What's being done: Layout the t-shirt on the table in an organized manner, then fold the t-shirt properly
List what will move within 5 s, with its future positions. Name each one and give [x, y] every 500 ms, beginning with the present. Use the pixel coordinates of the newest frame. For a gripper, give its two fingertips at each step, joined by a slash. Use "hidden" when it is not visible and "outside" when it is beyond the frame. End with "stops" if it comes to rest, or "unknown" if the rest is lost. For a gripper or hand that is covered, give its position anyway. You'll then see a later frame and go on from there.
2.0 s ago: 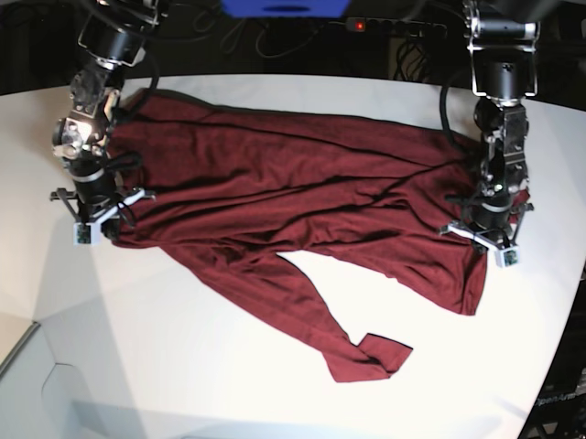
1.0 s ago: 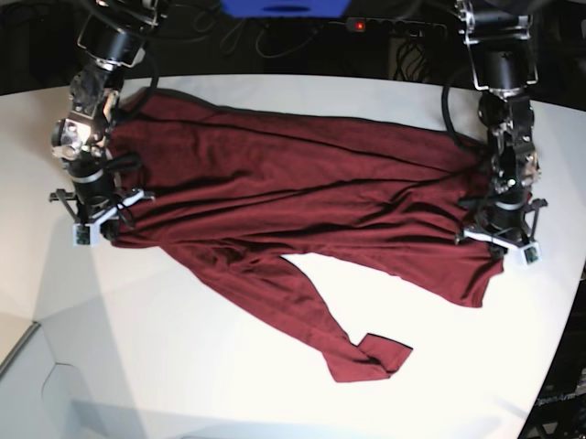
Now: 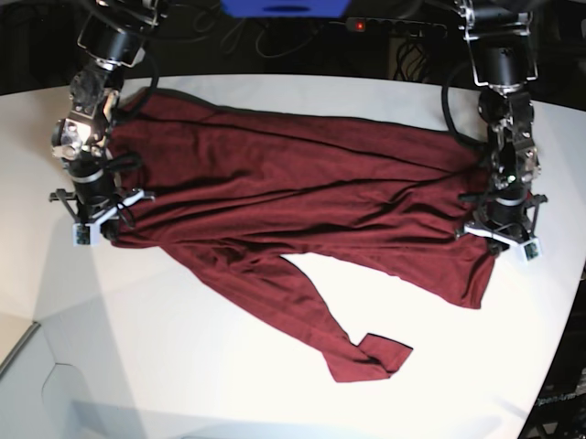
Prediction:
dark red long-sleeved t-shirt: [301, 207] [306, 207] [295, 232] [292, 270] [289, 306] [289, 281] [289, 256] [286, 261] [279, 265] stops
robot's left gripper: [497, 254]/[491, 256] [522, 281]/[521, 282] [547, 327]/[546, 327] [556, 411]/[555, 411] outside outside [572, 294]/[571, 294] [533, 339]/[532, 340] [499, 354]/[498, 354] [515, 358]/[482, 368] [505, 294]/[480, 301]
robot's right gripper: [115, 241]/[113, 241] [111, 247]/[109, 247] [68, 306]/[66, 306] [48, 349]/[46, 348] [10, 396]/[8, 395] [25, 348]/[23, 347] [37, 292]/[35, 292] [53, 323]/[51, 322] [72, 330]/[70, 329] [85, 336]/[66, 328] [76, 302]/[53, 296]

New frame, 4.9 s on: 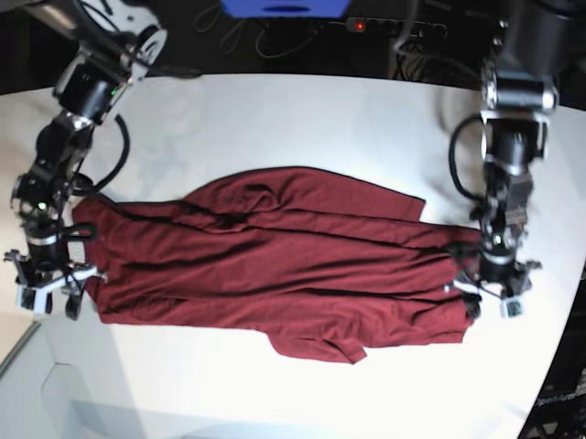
dark red long-sleeved t-shirt: [280, 263] [281, 263] [282, 263] [289, 261] [308, 254] [324, 247] [340, 235] [350, 229] [345, 233] [335, 234] [332, 234]
robot's left gripper: [498, 311]/[473, 317] [498, 244]/[474, 252] [478, 244]/[457, 250] [498, 245]/[497, 246] [536, 248]/[535, 248] [568, 192]/[566, 193] outside [579, 156]/[578, 157] outside [555, 330]/[554, 331] [550, 319]/[549, 320]
robot's right gripper: [73, 316]/[50, 310] [92, 266]/[69, 261] [93, 266]/[69, 262] [139, 237]/[115, 236] [166, 222]/[142, 222] [163, 211]/[139, 211] [157, 204]/[134, 204] [158, 192]/[135, 192] [148, 203]/[123, 205] [238, 163]/[212, 173] [333, 130]/[332, 131]

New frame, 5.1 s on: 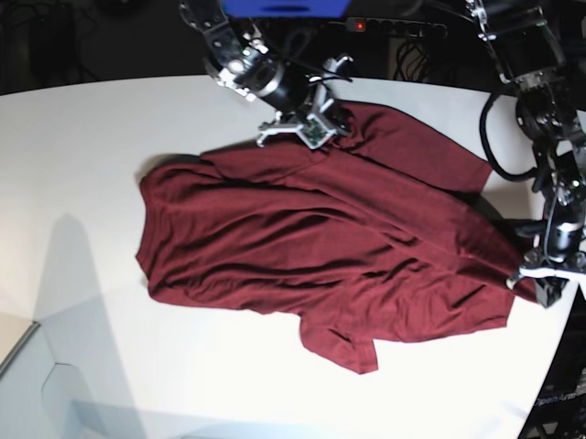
dark red long-sleeved t-shirt: [331, 234] [332, 235] [334, 231] [337, 229] [339, 228] [339, 228] [340, 228] [341, 228] [345, 229] [351, 229] [354, 229]
robot's left gripper: [546, 308]/[545, 309] [543, 297]/[542, 297] [541, 293]/[540, 294] [555, 259]/[553, 261] [574, 211]/[551, 232] [516, 166]/[494, 181] [505, 170]/[481, 179] [493, 170]/[492, 170] [532, 143]/[531, 143] [571, 137]/[570, 138] outside
robot's right gripper: [348, 131]/[347, 132] [374, 139]/[374, 139] [398, 85]/[397, 86] [379, 101]/[379, 102] [331, 155]/[331, 155] [282, 182]/[281, 183] [281, 182]/[280, 182] [281, 190]/[280, 190] [281, 190]/[280, 191] [281, 195]/[280, 195] [272, 187]/[271, 188]

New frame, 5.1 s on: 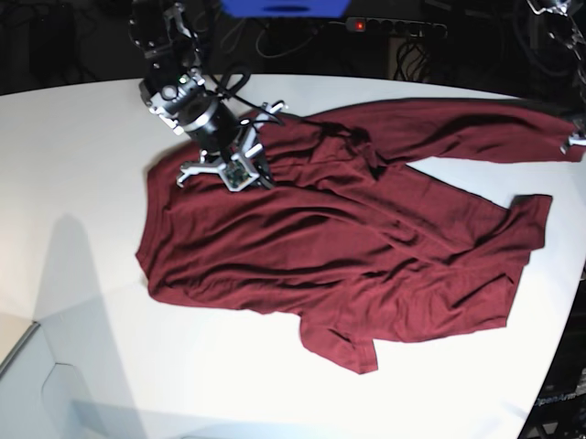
dark red long-sleeved t-shirt: [355, 229] [357, 228] [357, 228] [357, 228] [357, 228] [357, 228] [357, 228] [361, 227] [366, 220] [364, 219] [360, 217]
robot's left gripper: outside outside outside outside outside/[570, 217] [563, 204]/[547, 217] [555, 203]/[544, 212] [570, 205]/[569, 206] outside outside outside
robot's right gripper: [271, 187]/[271, 187] [265, 181]/[264, 181] [264, 180]/[263, 181] [264, 177]/[263, 177] [254, 180]/[253, 181] [254, 180]/[253, 181] [254, 179]/[253, 180] [254, 179]/[253, 180] [254, 181]/[253, 182] [210, 172]/[209, 173] [187, 166]/[186, 166]

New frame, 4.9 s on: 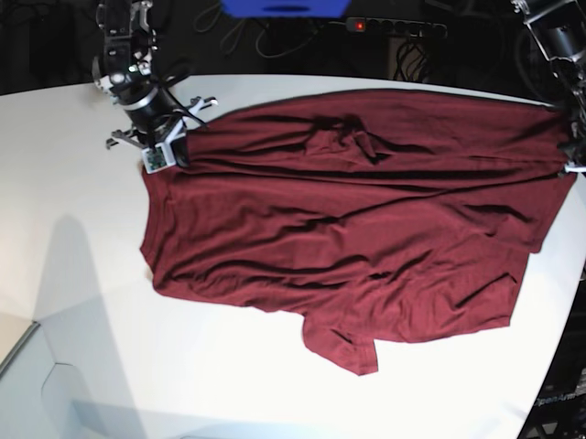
robot's left gripper: outside/[584, 182] outside [500, 298]/[489, 301] [493, 275]/[482, 278] [503, 294]/[492, 295] [510, 325]/[498, 327] [501, 267]/[489, 268] [504, 255]/[493, 257] [495, 299]/[483, 301] [491, 267]/[480, 270] [499, 261]/[488, 263]
robot's right gripper: [187, 166]/[186, 166] [185, 181]/[184, 182] [189, 190]/[188, 190] [187, 186]/[186, 186] [178, 179]/[177, 179] [156, 211]/[155, 211] [195, 272]/[194, 272] [179, 234]/[178, 234] [170, 208]/[169, 208] [163, 289]/[161, 289] [242, 299]/[241, 299]

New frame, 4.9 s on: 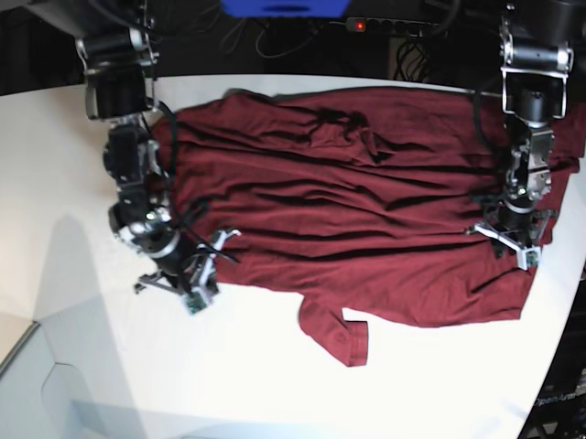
robot's left gripper: [505, 257]/[494, 259] [492, 290]/[480, 291] [499, 268]/[487, 271] [501, 260]/[490, 263] [501, 244]/[490, 247] [501, 230]/[489, 233] [499, 241]/[487, 243] [499, 255]/[488, 257] [498, 249]/[486, 251] [497, 238]/[485, 241] [496, 241]/[485, 243]
robot's right gripper: [219, 295]/[218, 295] [290, 329]/[269, 340] [326, 292]/[301, 304] [319, 259]/[293, 272] [343, 278]/[318, 298] [332, 320]/[307, 333] [335, 279]/[311, 292] [357, 243]/[335, 261] [358, 259]/[335, 281] [338, 289]/[313, 302] [327, 279]/[323, 281]

